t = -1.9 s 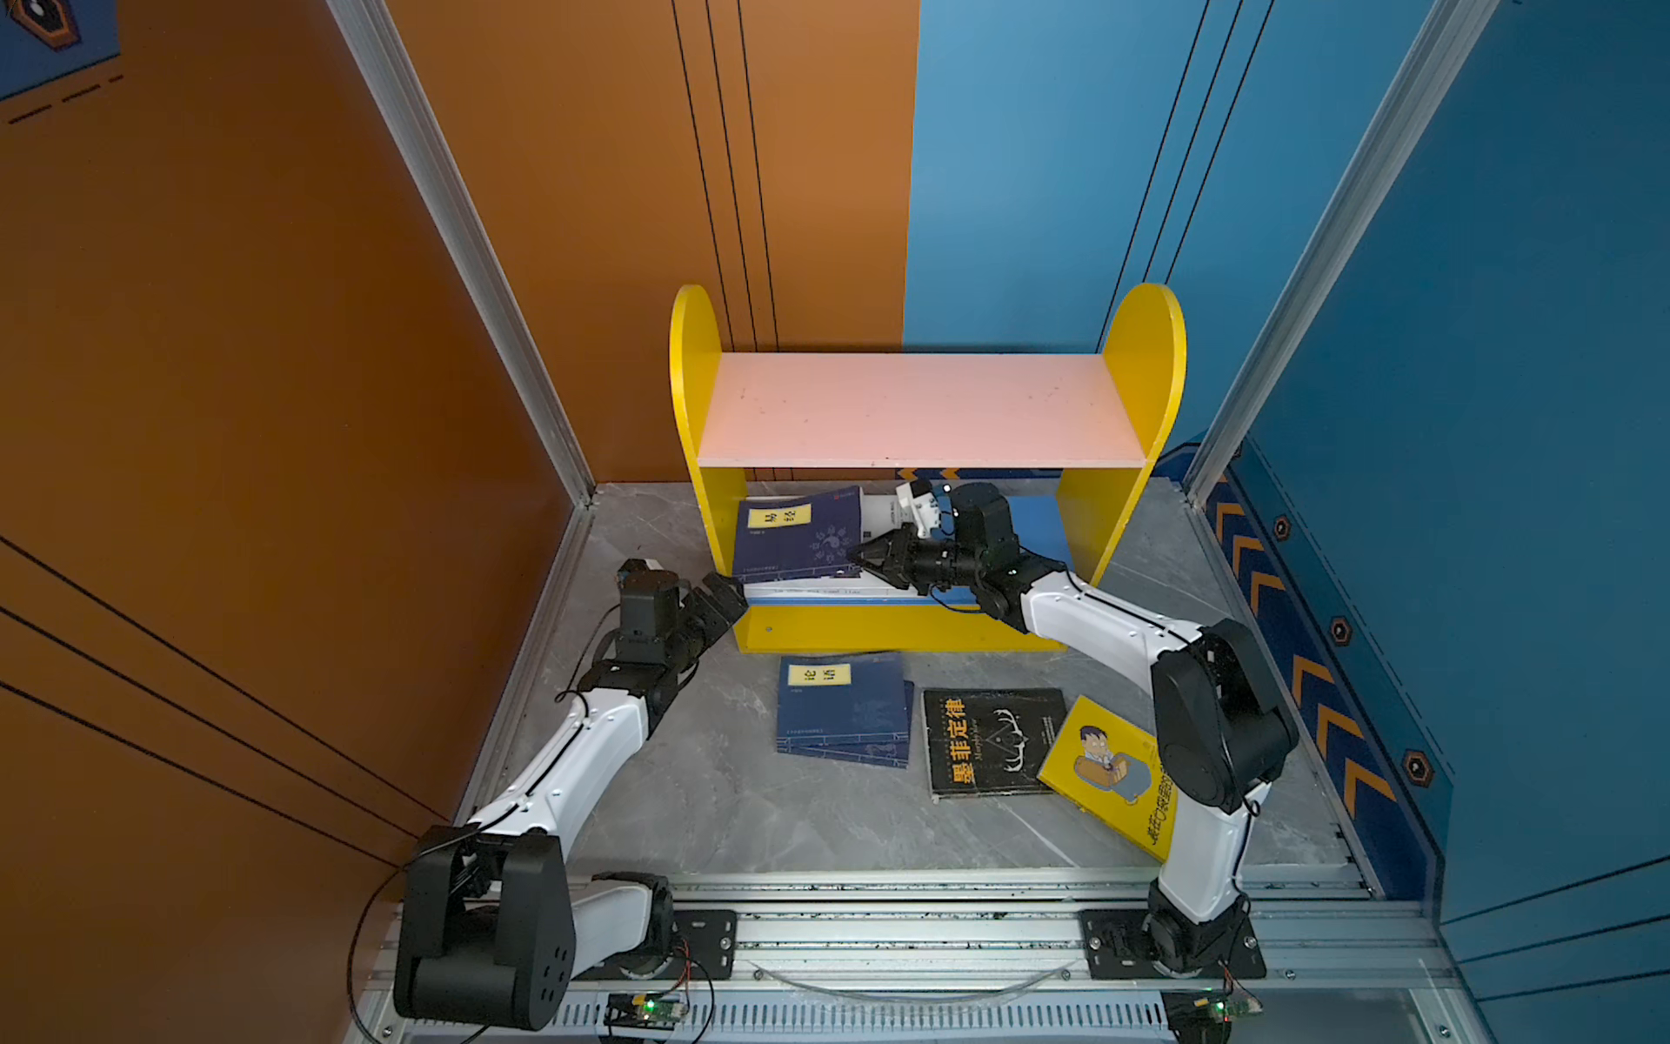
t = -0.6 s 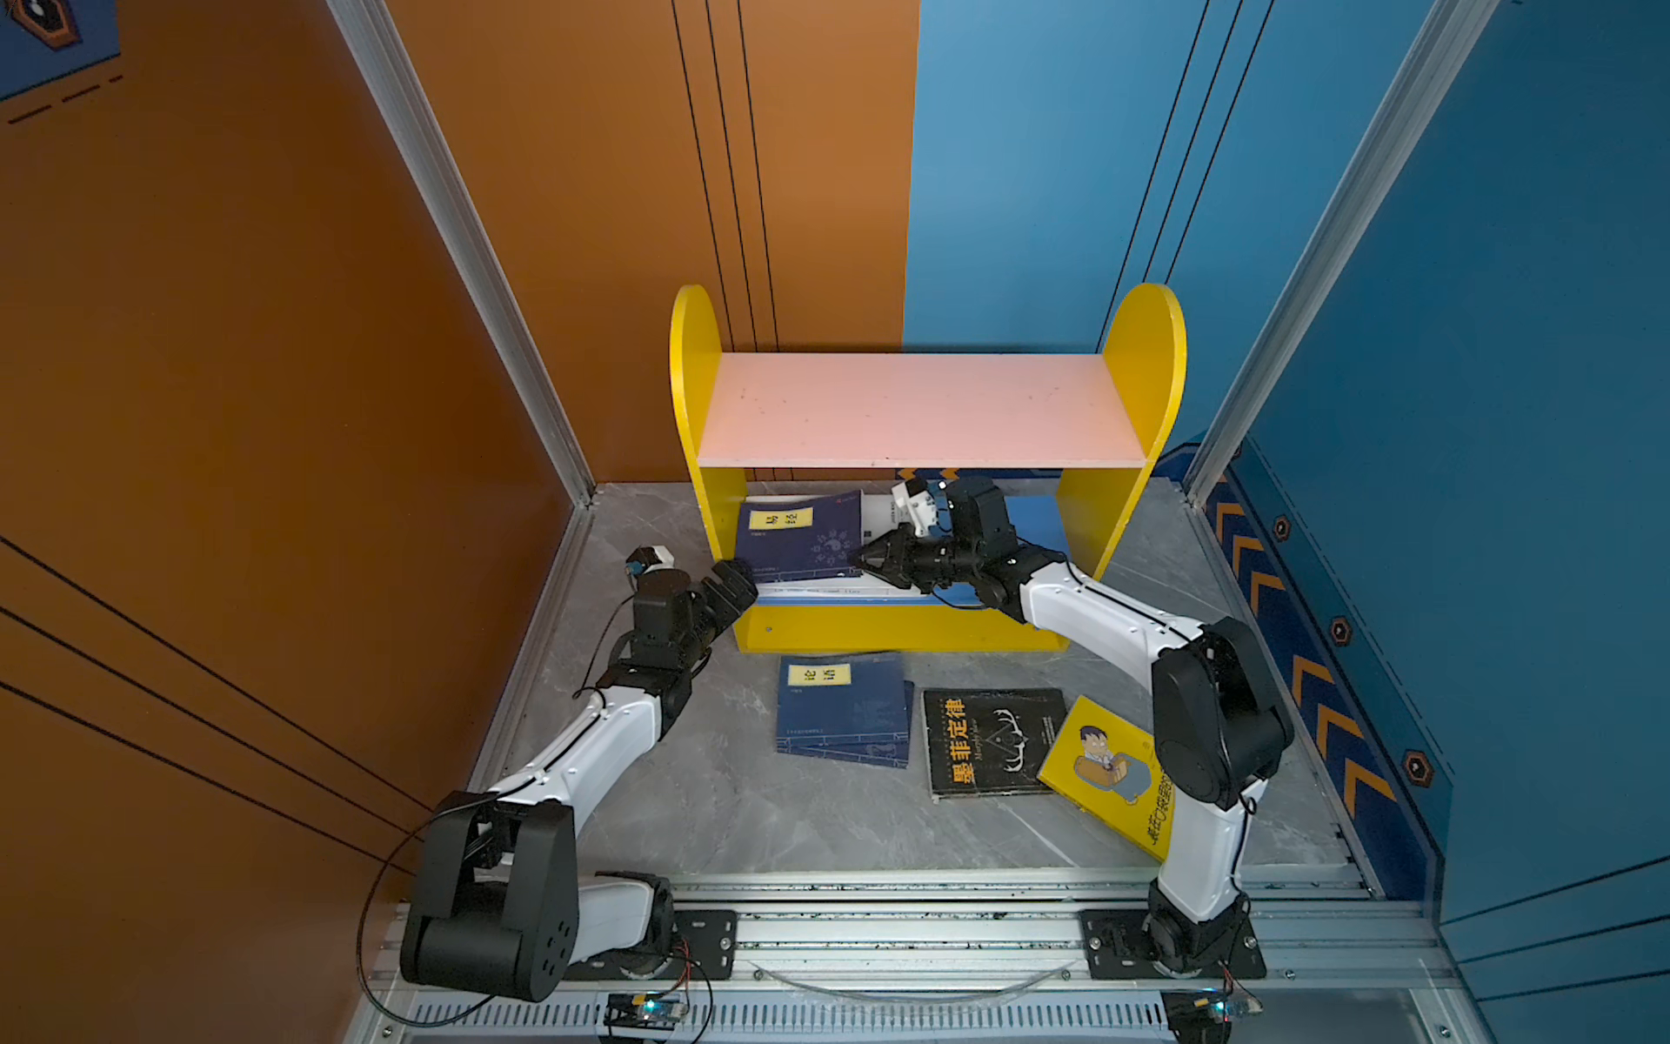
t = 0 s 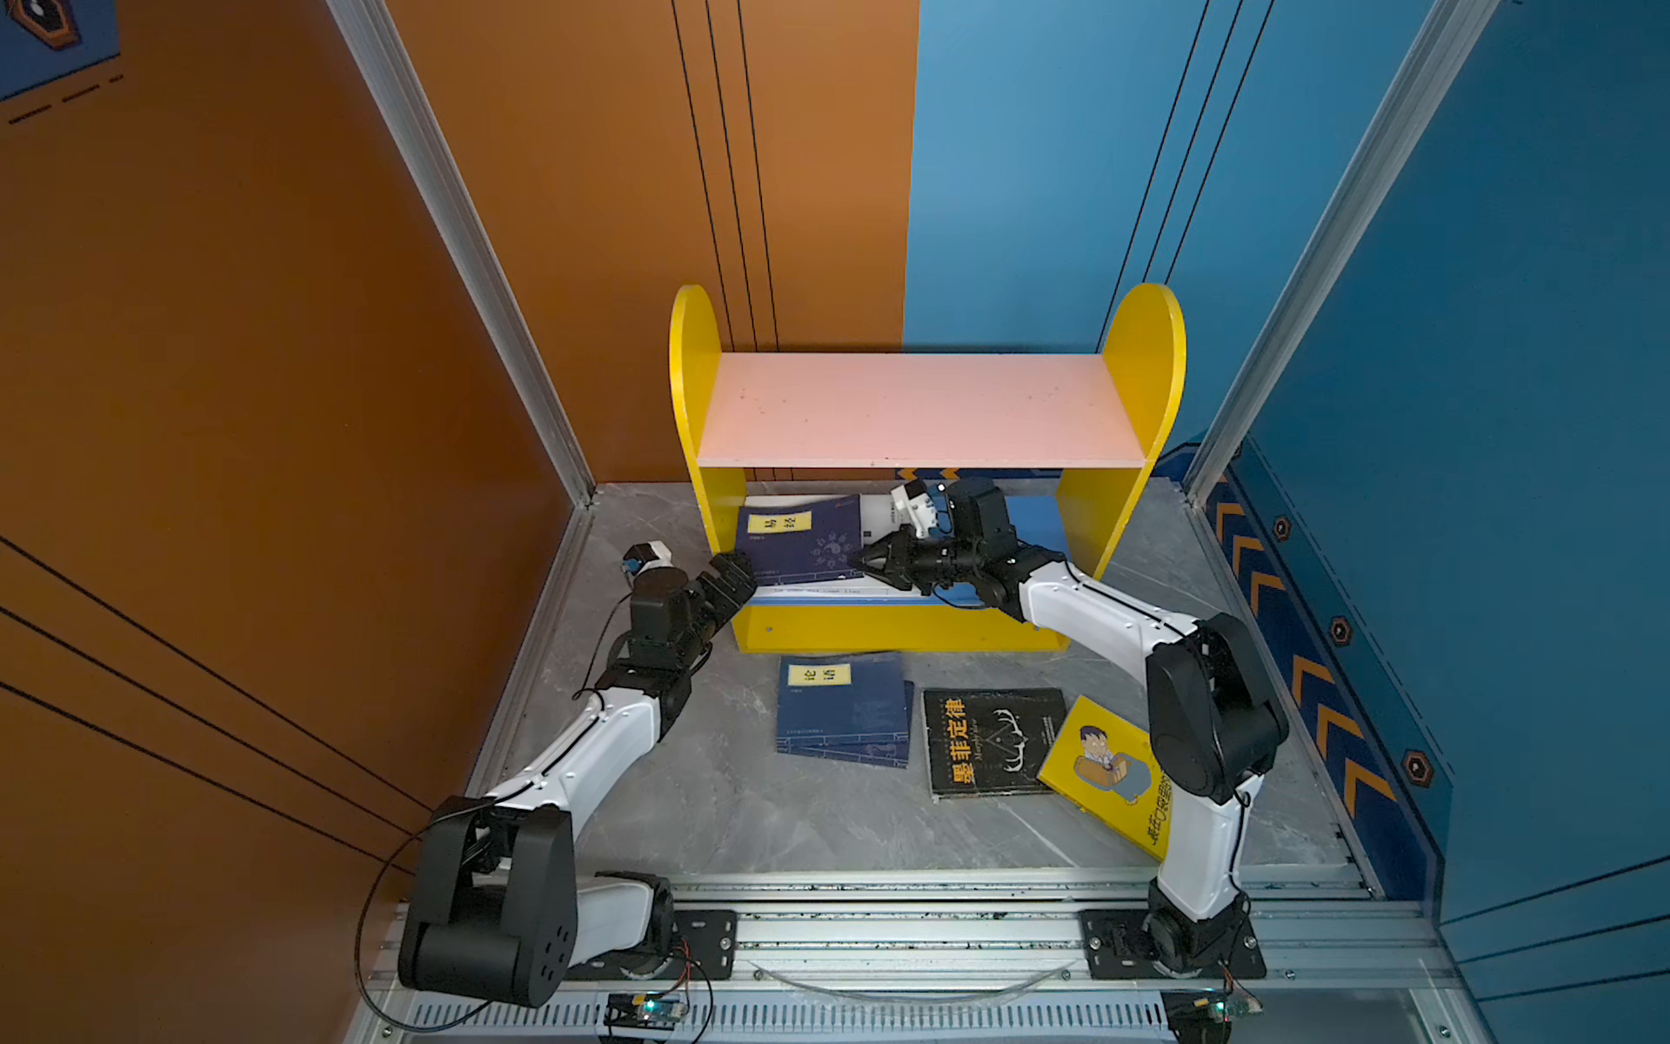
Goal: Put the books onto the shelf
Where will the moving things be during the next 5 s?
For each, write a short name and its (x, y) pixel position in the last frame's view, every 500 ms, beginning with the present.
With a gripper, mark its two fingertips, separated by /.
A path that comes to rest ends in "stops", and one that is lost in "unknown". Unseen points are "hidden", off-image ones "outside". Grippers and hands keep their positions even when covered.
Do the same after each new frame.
blue book with yellow label: (843, 705) (843, 705) (843, 705) (843, 705) (843, 705) (843, 705) (842, 705) (836, 705) (828, 693) (820, 689) (811, 691)
robot's left gripper: (708, 596)/(745, 557) (712, 608)/(749, 568) (713, 608)/(750, 568) (714, 593)/(751, 555) (715, 595)/(754, 564) (739, 698)/(787, 674) (756, 721)/(806, 699) (773, 715)/(822, 695) (774, 708)/(820, 686) (773, 680)/(804, 659) (763, 692)/(786, 672)
robot's right gripper: (850, 562)/(852, 564) (850, 567)/(857, 572) (857, 559)/(873, 564) (870, 568)/(894, 569) (876, 598)/(909, 592) (861, 694)/(911, 686) (857, 691)/(908, 688) (857, 695)/(897, 697) (842, 694)/(877, 695) (821, 697)/(853, 699) (820, 698)/(850, 700)

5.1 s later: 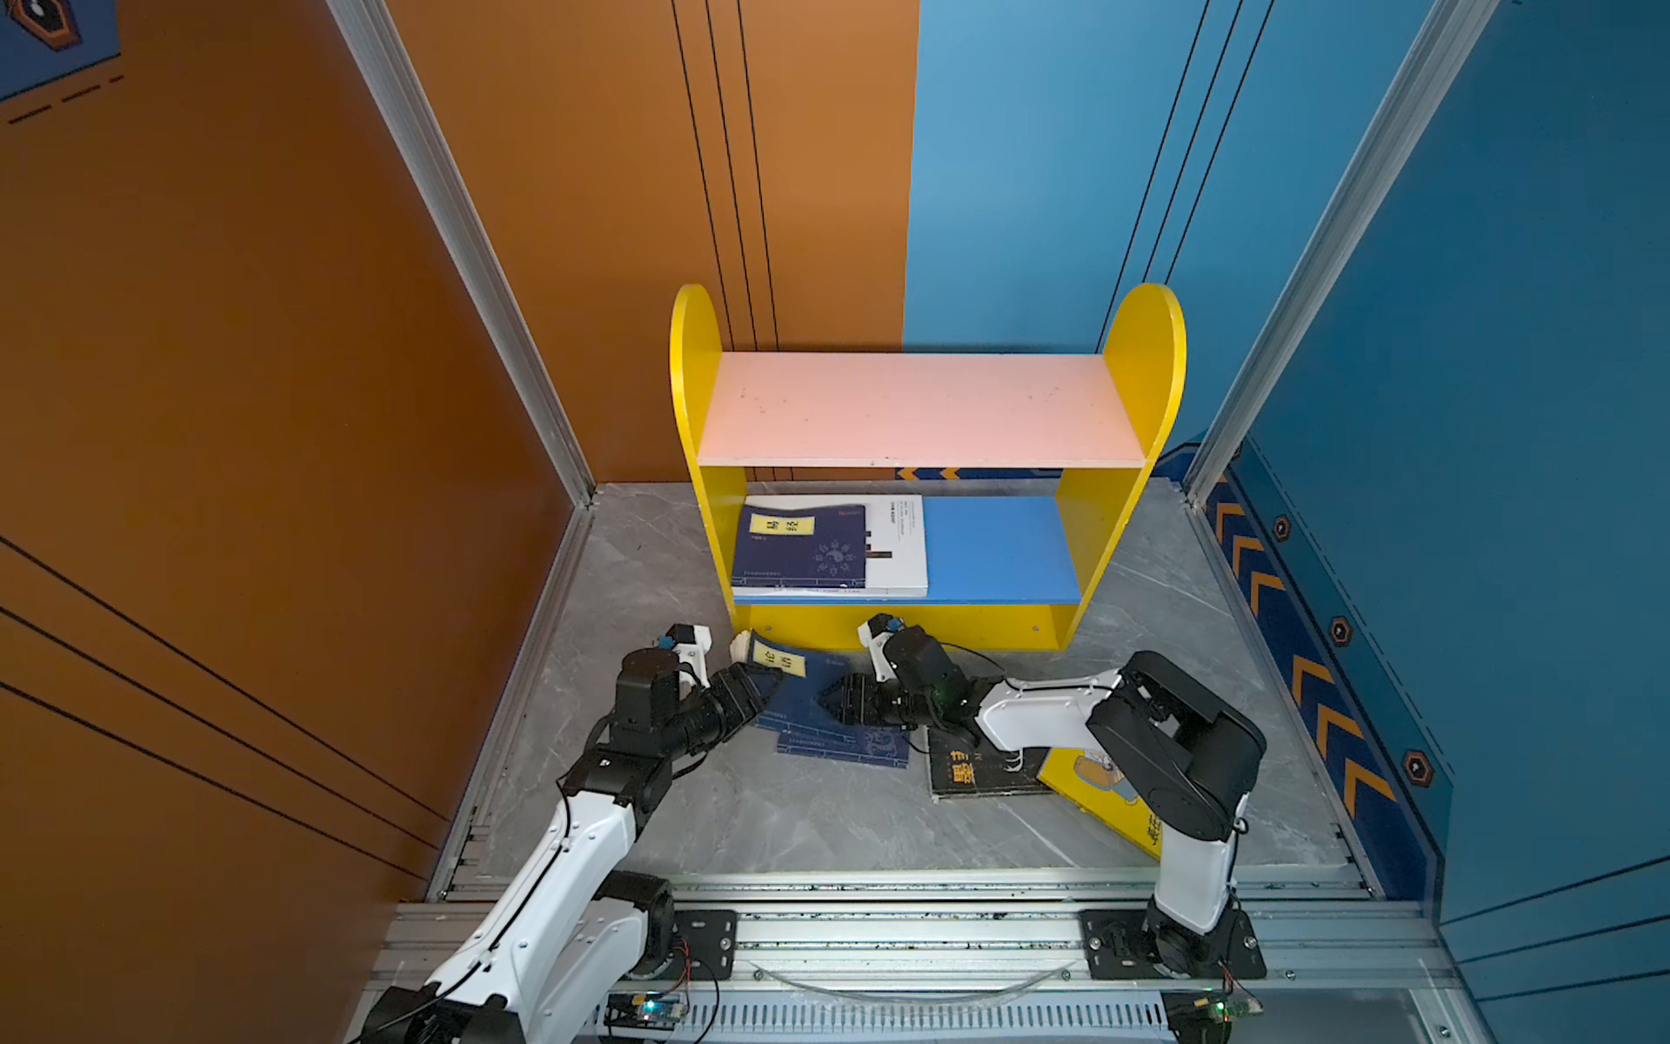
blue book with yellow label: (809, 692) (814, 692) (805, 692) (799, 686) (798, 656) (821, 584) (832, 539) (839, 538) (843, 540) (846, 518) (817, 516)
robot's left gripper: (761, 693)/(782, 675) (764, 679)/(779, 655) (765, 689)/(779, 669) (768, 705)/(771, 701) (762, 682)/(766, 678) (784, 601)/(786, 599) (795, 560)/(797, 558) (802, 561)/(804, 558) (792, 561)/(805, 545) (701, 576)/(752, 557) (668, 608)/(726, 581)
robot's right gripper: (820, 698)/(850, 700) (820, 698)/(850, 700) (820, 698)/(848, 699) (822, 694)/(851, 696) (840, 644)/(874, 646) (913, 596)/(936, 604) (897, 588)/(901, 603) (895, 574)/(895, 581) (898, 572)/(898, 575) (900, 545)/(901, 548) (857, 545)/(859, 547)

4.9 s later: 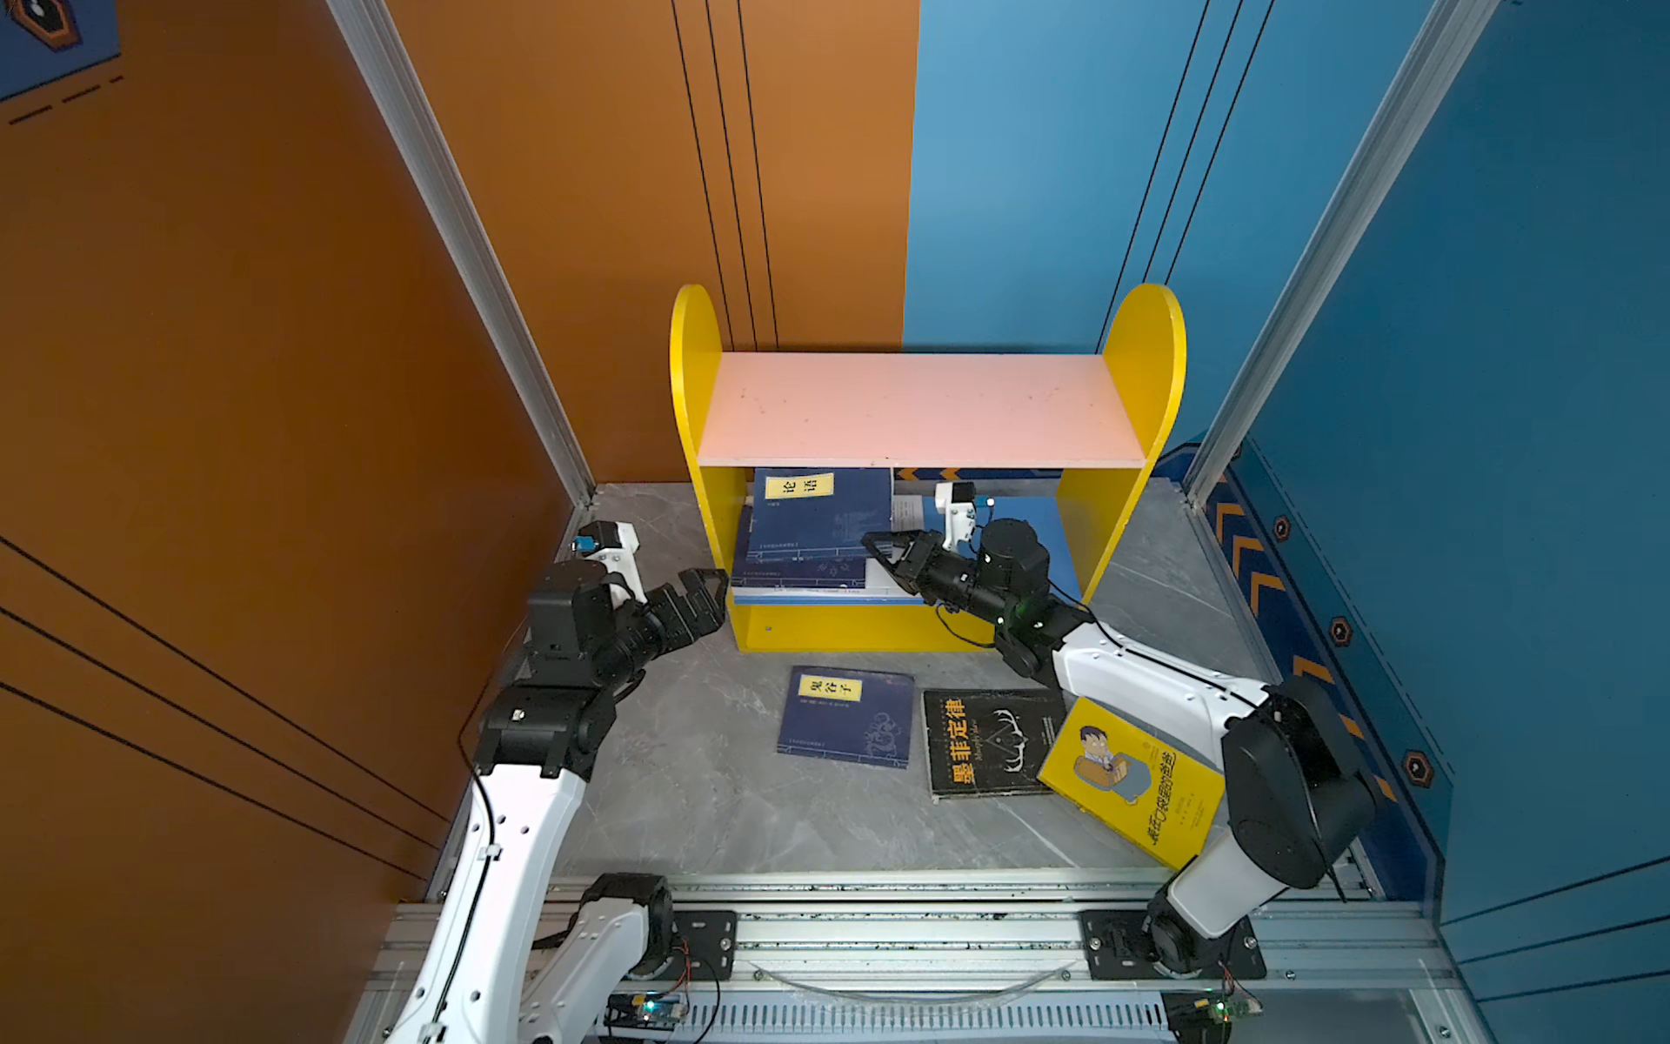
blue book with yellow label: (822, 512) (804, 530) stops
robot's left gripper: (665, 600)/(724, 576) (668, 608)/(724, 579) (673, 611)/(726, 580) (680, 609)/(730, 576) stops
robot's right gripper: (866, 538)/(868, 541) (844, 550)/(848, 553) (840, 551)/(843, 554) (836, 553)/(839, 556) (836, 553)/(839, 556) (836, 554)/(840, 557) (847, 558)/(862, 568) (864, 559)/(878, 567) (859, 557)/(877, 564) (849, 568)/(883, 564) (847, 594)/(875, 582)

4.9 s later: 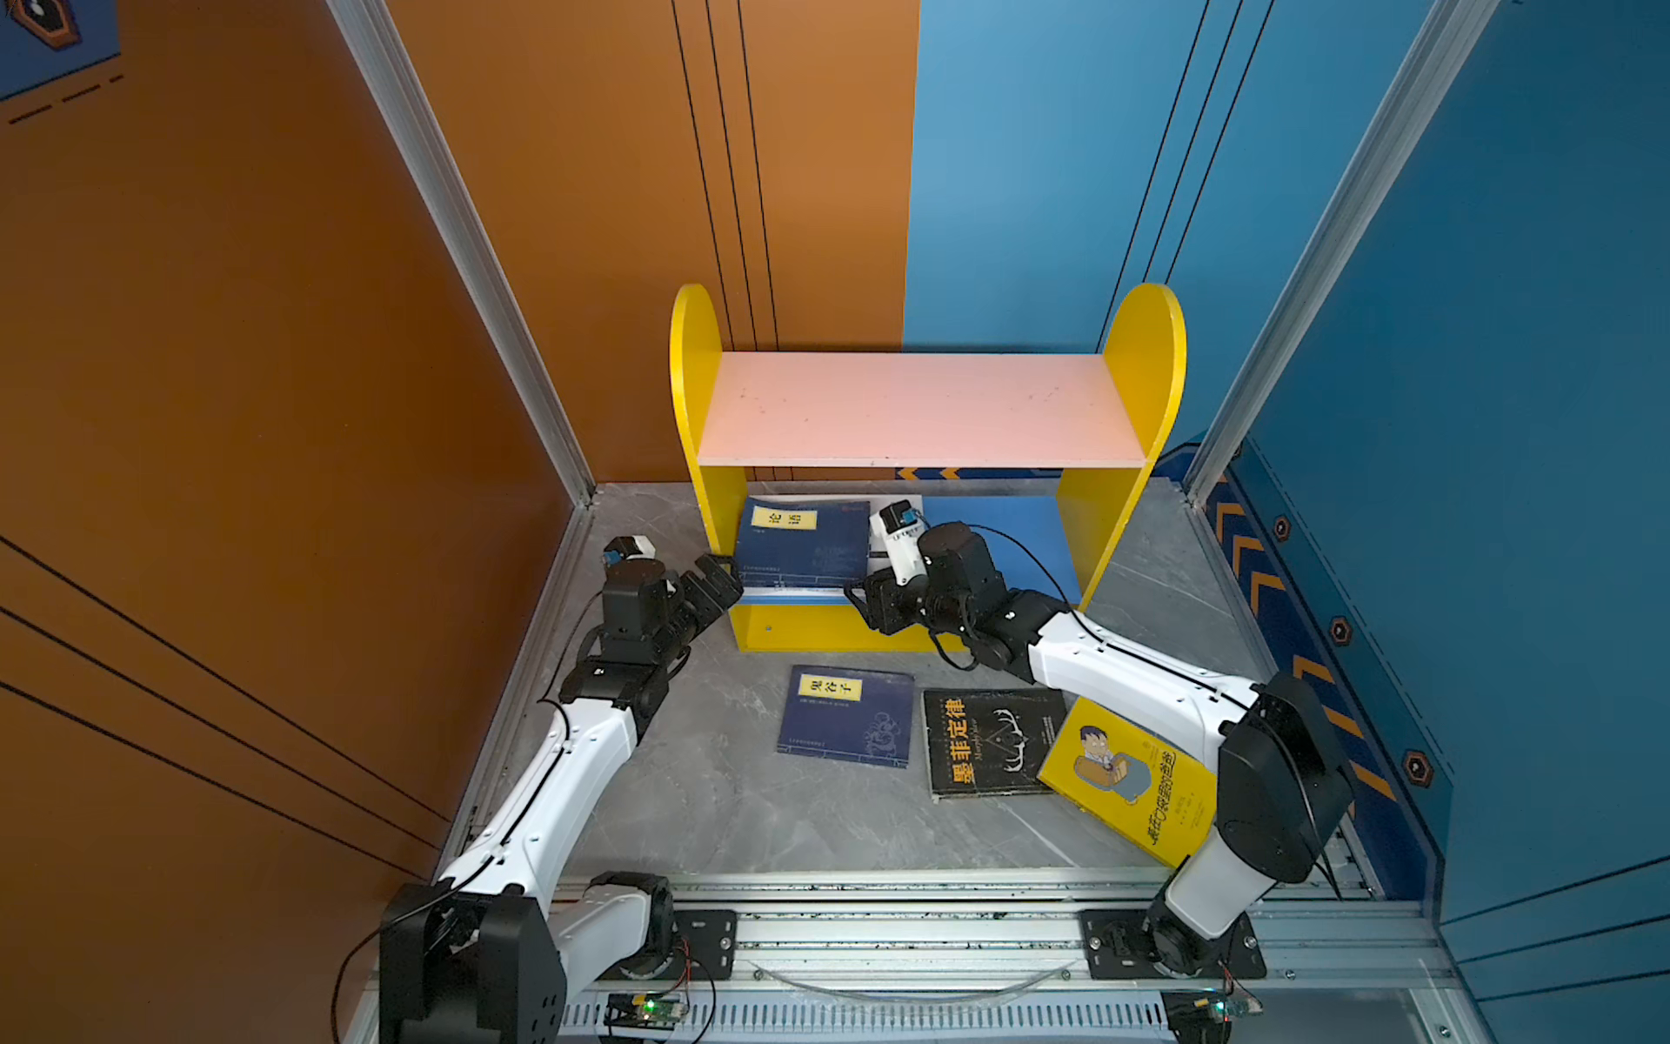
robot's left gripper: (690, 601)/(733, 562) (684, 605)/(727, 565) (678, 609)/(719, 567) (675, 612)/(716, 570) (674, 614)/(714, 571) (679, 628)/(723, 589) (721, 707)/(767, 672) (751, 723)/(800, 693) (763, 717)/(812, 689) (773, 704)/(821, 676) (775, 702)/(821, 672)
robot's right gripper: (845, 589)/(874, 577) (846, 598)/(875, 582) (842, 594)/(868, 579) (850, 589)/(870, 578) (852, 588)/(870, 578) (843, 605)/(881, 588) (871, 666)/(912, 662) (879, 688)/(915, 701) (877, 695)/(915, 709) (869, 700)/(888, 703) (858, 707)/(867, 707)

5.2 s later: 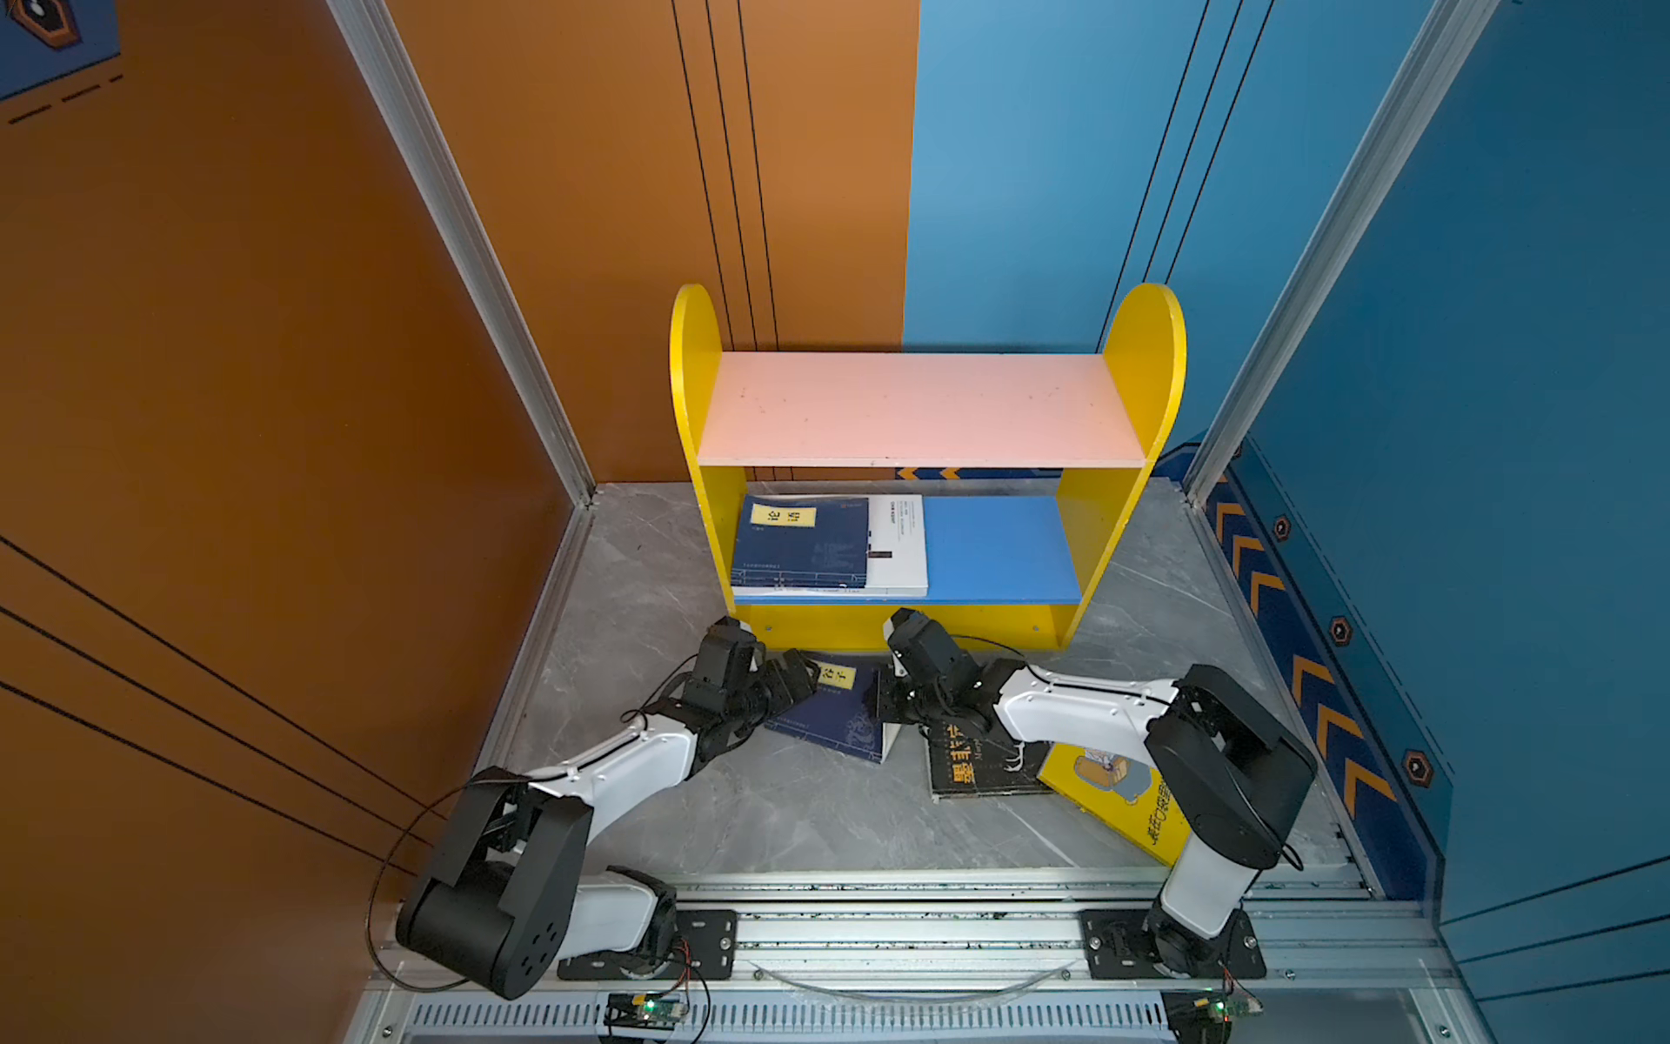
indigo book with yellow label: (827, 705) (838, 687) (836, 679) (839, 681) (839, 683) (832, 669) (842, 603) (830, 547) (812, 527) (811, 516) (816, 511)
robot's left gripper: (770, 700)/(817, 671) (766, 717)/(808, 681) (779, 732)/(814, 692) (796, 702)/(817, 673) (805, 686)/(808, 681) (788, 672)/(791, 669) (800, 608)/(802, 605) (793, 542)/(795, 539) (775, 532)/(776, 528) (781, 529)/(782, 525) (784, 521)/(785, 518)
robot's right gripper: (865, 698)/(869, 699) (865, 680)/(868, 682) (867, 672)/(870, 675) (870, 672)/(874, 676) (866, 666)/(878, 680) (906, 626)/(933, 651) (939, 588)/(967, 611) (899, 590)/(915, 611) (869, 570)/(875, 591) (853, 566)/(854, 575) (861, 549)/(861, 555)

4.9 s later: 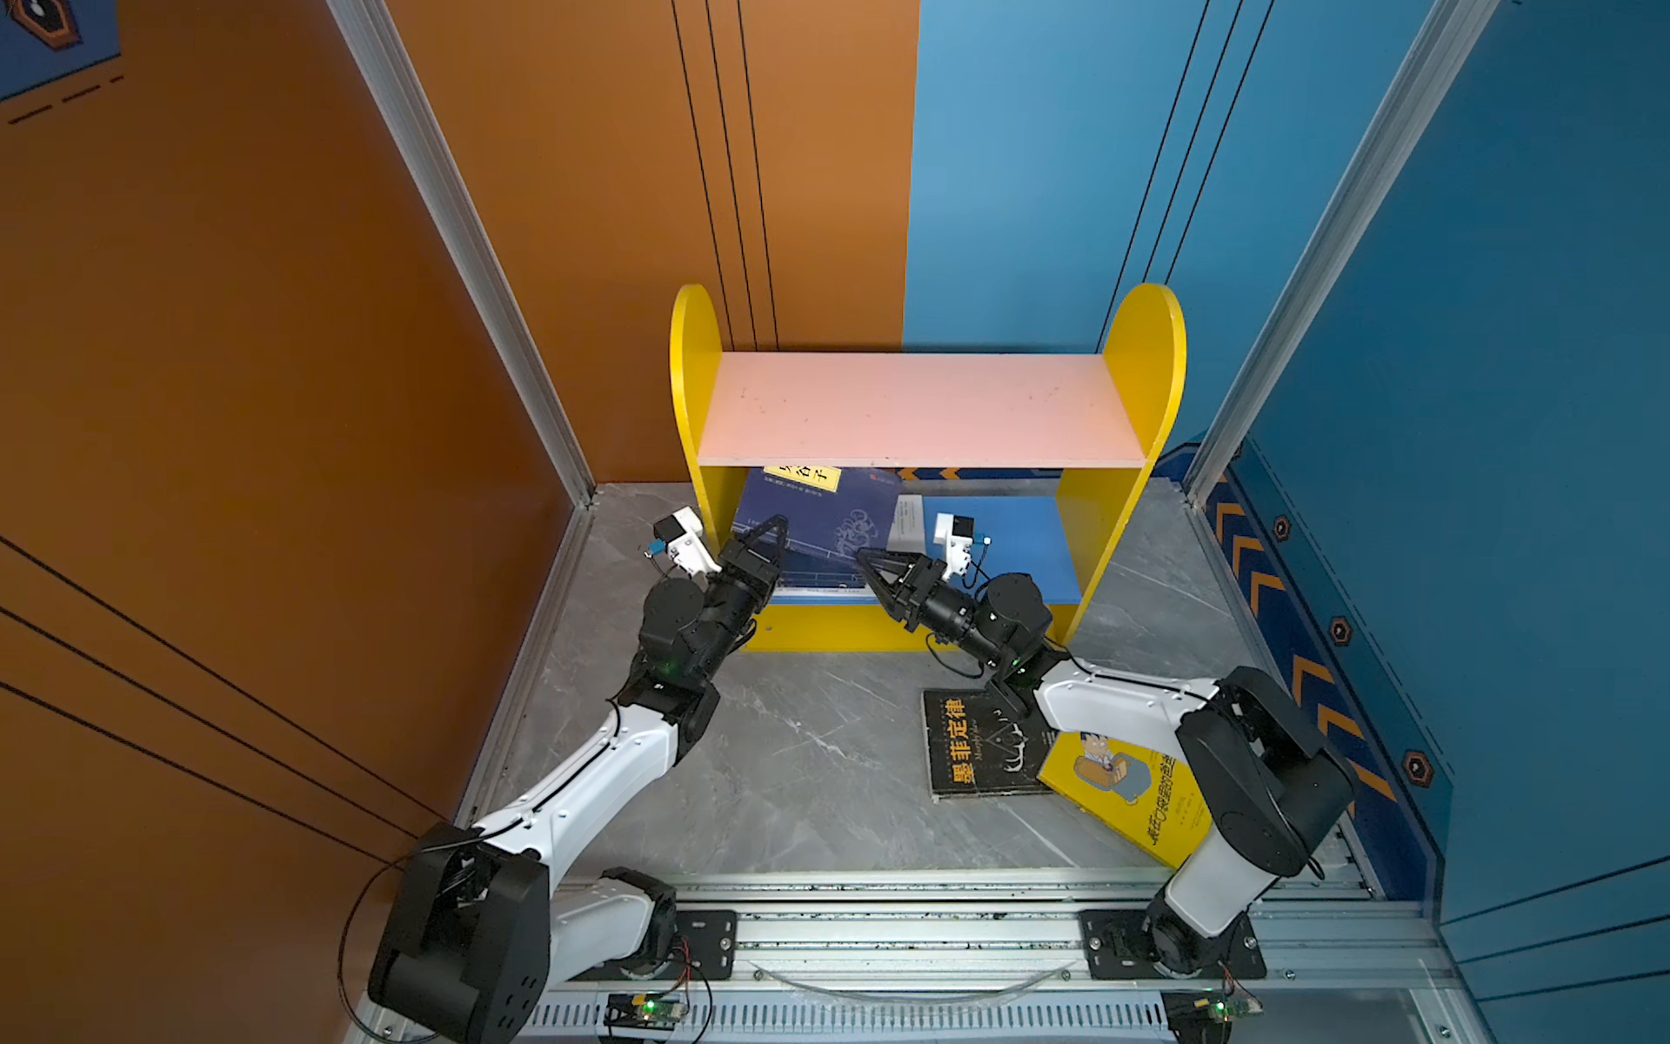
robot's left gripper: (784, 523)/(785, 520) (773, 546)/(786, 521) (699, 579)/(752, 548) (661, 615)/(713, 578) (668, 613)/(719, 576) (675, 612)/(724, 575) (678, 612)/(727, 576) (701, 592)/(745, 556) stops

